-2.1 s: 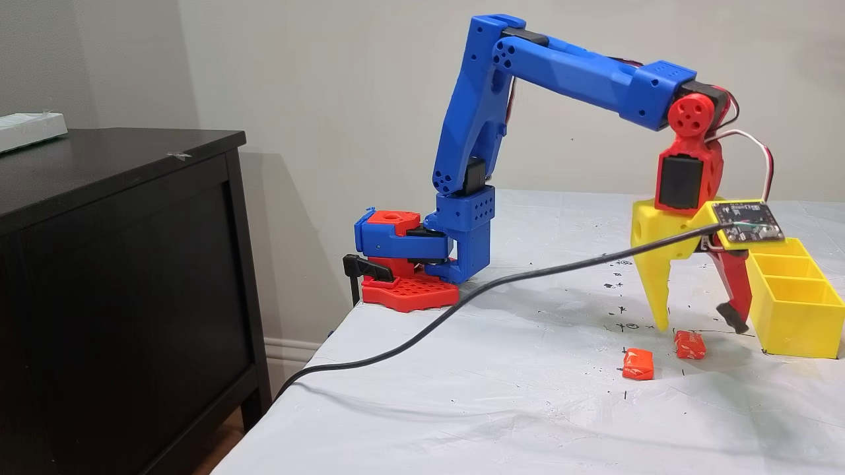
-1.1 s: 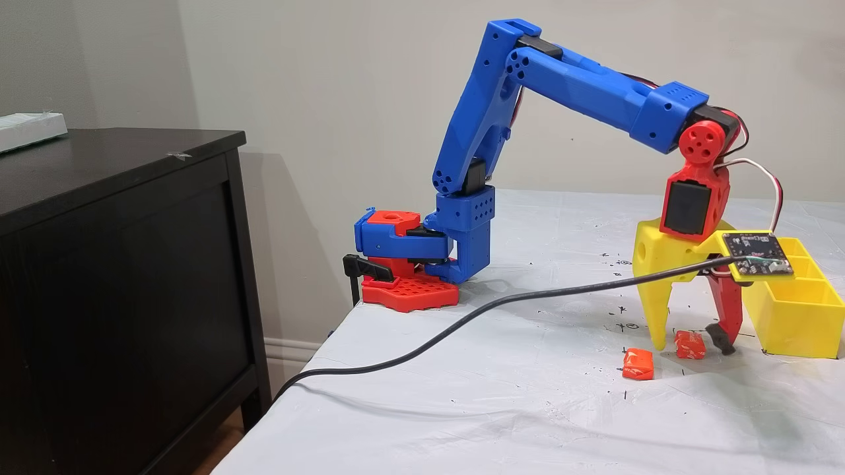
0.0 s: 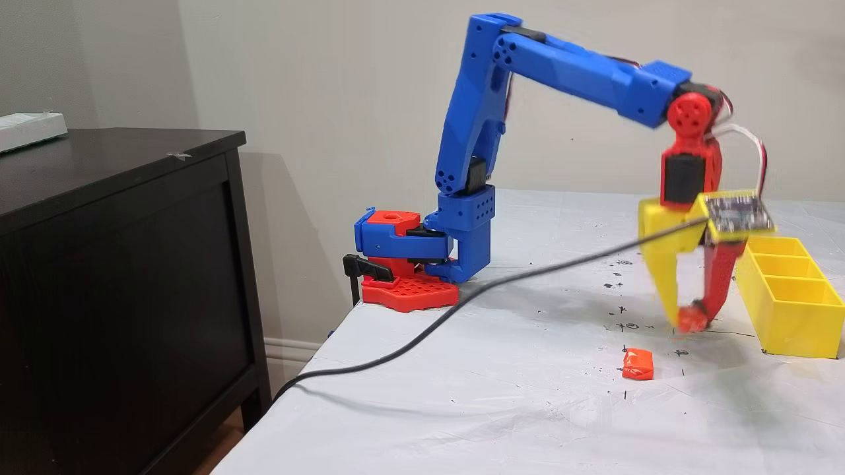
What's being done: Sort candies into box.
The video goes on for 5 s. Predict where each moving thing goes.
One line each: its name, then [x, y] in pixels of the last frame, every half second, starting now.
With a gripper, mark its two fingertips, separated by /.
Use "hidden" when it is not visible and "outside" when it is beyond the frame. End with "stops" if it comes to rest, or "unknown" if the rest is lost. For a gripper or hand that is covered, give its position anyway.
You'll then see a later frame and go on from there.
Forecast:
orange wrapped candy: [693, 318] [748, 217] [766, 206] [770, 221] [772, 237] [774, 254] hidden hidden hidden hidden hidden
yellow and red gripper: [677, 329]/[704, 326] [736, 228]/[765, 219] [756, 218]/[784, 207] [760, 232]/[787, 222] [762, 249]/[789, 240] [764, 266]/[791, 256] [762, 265]/[816, 246] [763, 265]/[780, 259] [748, 244]/[759, 240] [688, 296]/[698, 294] [643, 323]/[653, 322]

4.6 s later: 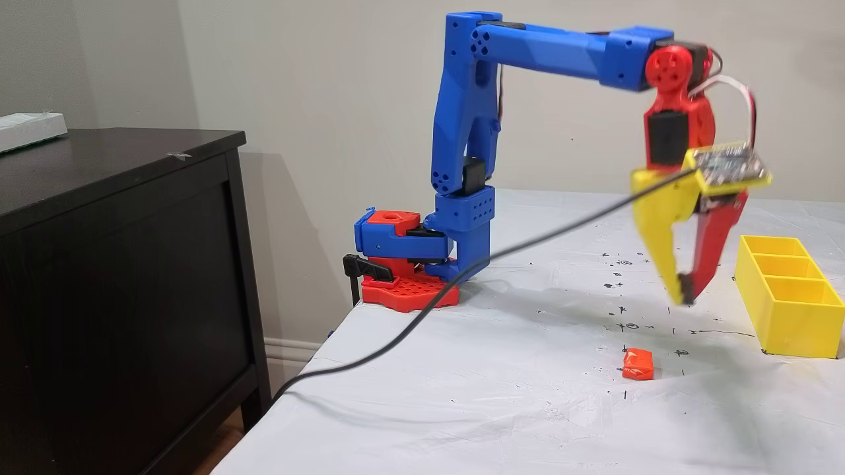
orange wrapped candy: [638, 364] [638, 364] [638, 364] [638, 364] [638, 364] [646, 357] [689, 322] [731, 288] [786, 246] [800, 262] [805, 261]
yellow and red gripper: [679, 305]/[689, 303] [637, 326]/[648, 325] [622, 339]/[662, 339] [622, 349]/[700, 349] [615, 360]/[686, 366] [623, 363]/[690, 367] [670, 331]/[719, 330] [717, 298]/[749, 293] [773, 254]/[807, 245] [786, 274]/[821, 265] [790, 274]/[829, 262]

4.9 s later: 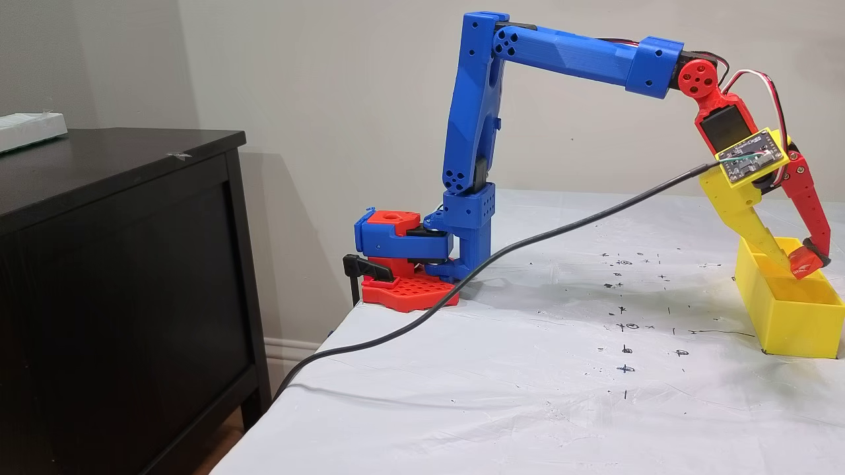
yellow and red gripper: [791, 273]/[828, 263] [786, 277]/[833, 260] [780, 280]/[838, 257] [775, 284]/[844, 255] [784, 270]/[820, 255] [777, 251]/[787, 246] [703, 221]/[710, 215] [611, 259]/[618, 255] [618, 267]/[624, 263] stops

